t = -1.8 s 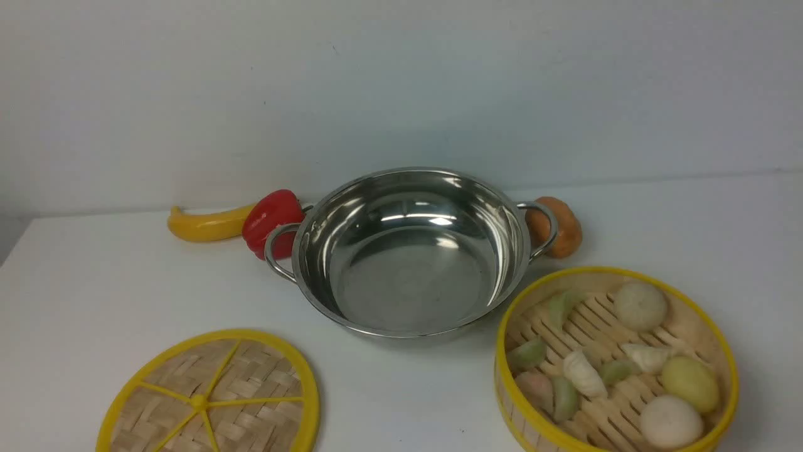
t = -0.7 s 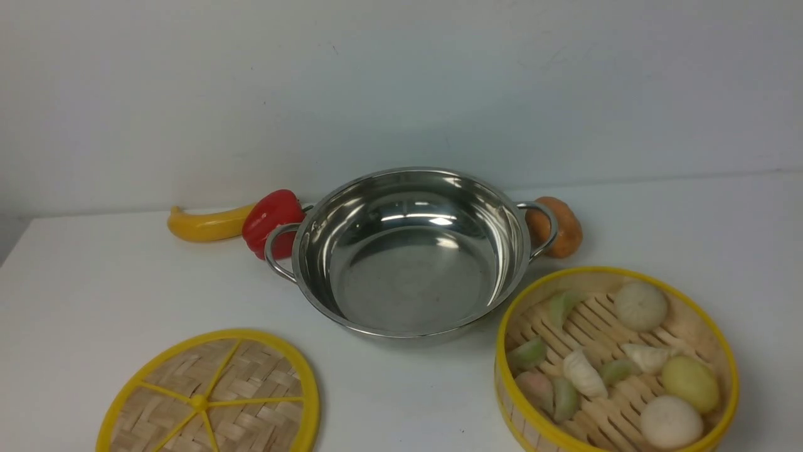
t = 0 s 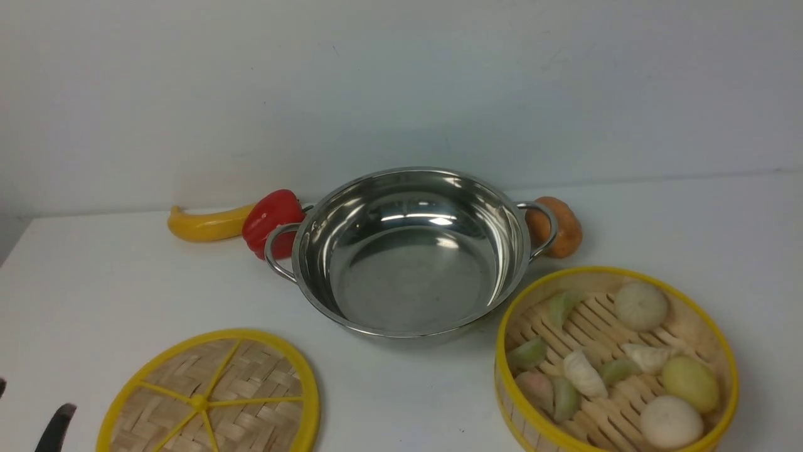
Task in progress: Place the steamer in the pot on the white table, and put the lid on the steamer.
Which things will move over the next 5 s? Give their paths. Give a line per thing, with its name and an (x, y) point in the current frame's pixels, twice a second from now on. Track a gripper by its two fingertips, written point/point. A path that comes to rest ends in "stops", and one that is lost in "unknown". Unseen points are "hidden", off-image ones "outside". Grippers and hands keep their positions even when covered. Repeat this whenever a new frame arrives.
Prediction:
bamboo steamer with dumplings: (616, 370) (616, 370) (616, 370) (616, 370) (616, 370) (616, 370) (616, 370) (616, 370) (664, 387) (606, 255) (534, 229)
robot's left gripper: outside/(56, 424) outside (28, 398)/(48, 382) (74, 411)/(110, 405) (104, 414)/(138, 411) (125, 361)/(157, 359) (130, 345)/(162, 342) (132, 338)/(163, 335) (118, 339)/(150, 338) (70, 381)/(104, 383) (66, 396)/(101, 397)
robot's right gripper: outside outside outside (766, 334)/(794, 338) (702, 327)/(726, 327) (709, 323)/(735, 319) (699, 348)/(724, 344) (696, 357)/(718, 354) (742, 366)/(748, 365) (729, 253)/(735, 252) (492, 171)/(497, 169)

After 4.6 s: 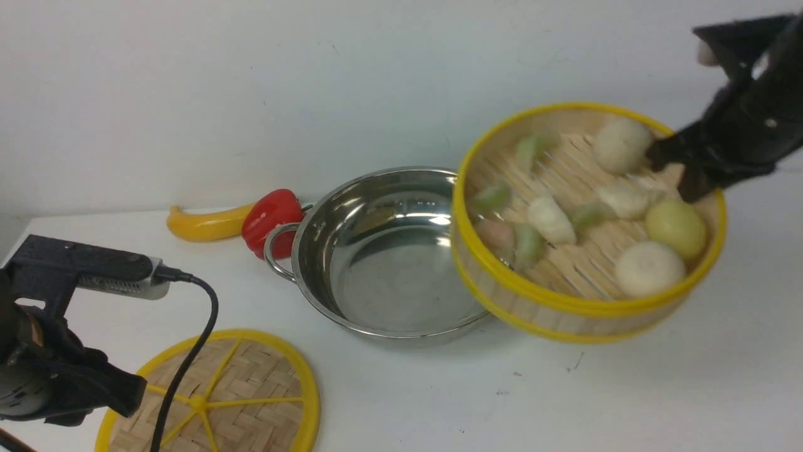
bamboo steamer with dumplings: (588, 221) (521, 231) (453, 240) (413, 248) stops
yellow-rimmed woven lid: (207, 409) (207, 409) (207, 409) (207, 409) (207, 409) (207, 409) (254, 357) (312, 291) (370, 225) (393, 233) (411, 240)
robot's left gripper: (65, 391)/(100, 393) (68, 395)/(103, 395) (78, 384)/(112, 385) (79, 381)/(113, 382) (106, 360)/(142, 359) (167, 401)/(215, 397) (196, 398)/(216, 396) (178, 227)/(193, 229) (371, 176)/(382, 178) (391, 198)/(402, 200) (414, 203)/(425, 206)
robot's right gripper: (675, 195)/(681, 194) (479, 172)/(483, 171) (485, 216)/(489, 214) (474, 220)/(490, 213) (490, 166)/(528, 154) outside outside outside outside stops

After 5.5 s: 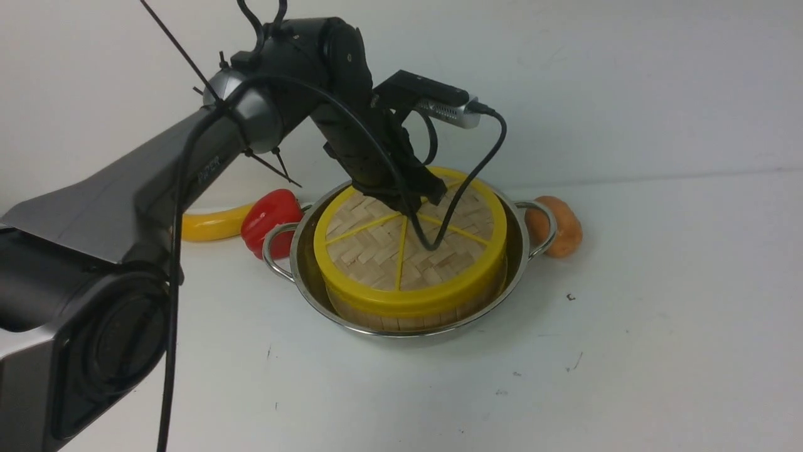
robot's left gripper: (411, 203)/(421, 206) (411, 205)/(421, 208) (399, 192)/(432, 203) (300, 19)/(318, 25) outside (121, 360)/(122, 360) (105, 369)/(108, 370) outside outside stops

